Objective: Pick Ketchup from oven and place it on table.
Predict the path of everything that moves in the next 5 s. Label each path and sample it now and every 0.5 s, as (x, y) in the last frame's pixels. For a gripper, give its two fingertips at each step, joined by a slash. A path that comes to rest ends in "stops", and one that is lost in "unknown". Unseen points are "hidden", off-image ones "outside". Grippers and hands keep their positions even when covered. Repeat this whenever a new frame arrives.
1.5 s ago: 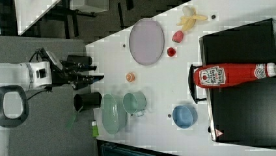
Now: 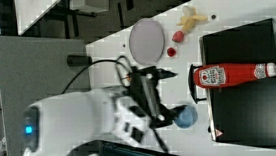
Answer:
red ketchup bottle: (233, 75) (234, 74) (236, 72) (237, 71) (231, 66) (209, 61) (130, 57) (122, 66) (138, 78) (154, 78) (171, 79)
black robot gripper: (177, 75)/(187, 106) (189, 72)/(197, 101) (201, 69)/(207, 96) (212, 66)/(218, 90) (206, 62)/(212, 87) (186, 60)/(194, 84) (115, 62)/(131, 80) (111, 72)/(127, 86) (129, 82)/(141, 93) (144, 81)/(154, 93) (160, 81)/(168, 93)

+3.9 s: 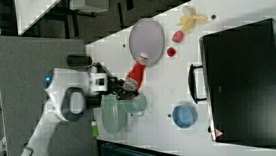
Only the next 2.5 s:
red ketchup bottle: (135, 78) (152, 78) (168, 79) (172, 79) stops
black robot gripper: (126, 82)/(139, 94) (142, 81)/(152, 93) (157, 81)/(166, 93) (134, 75)/(142, 88) (98, 68)/(107, 82) (75, 63)/(85, 78)

